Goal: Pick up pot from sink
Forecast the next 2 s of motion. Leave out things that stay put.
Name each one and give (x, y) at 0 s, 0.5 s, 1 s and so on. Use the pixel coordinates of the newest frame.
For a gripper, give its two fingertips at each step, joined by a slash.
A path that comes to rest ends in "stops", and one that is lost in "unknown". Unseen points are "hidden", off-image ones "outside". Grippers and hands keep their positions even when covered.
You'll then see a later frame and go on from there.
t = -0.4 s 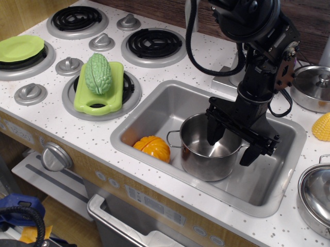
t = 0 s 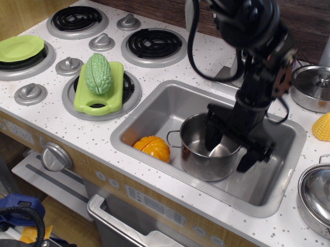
steel pot: (210, 147) (210, 147) (207, 146) (201, 145) (202, 120)
orange toy pumpkin: (152, 151) (152, 151) (152, 151) (151, 150) (159, 149)
black gripper: (209, 150)/(241, 171) (206, 155)/(234, 179) (212, 164)/(224, 175) (216, 164)/(222, 172) (224, 143)/(229, 151)

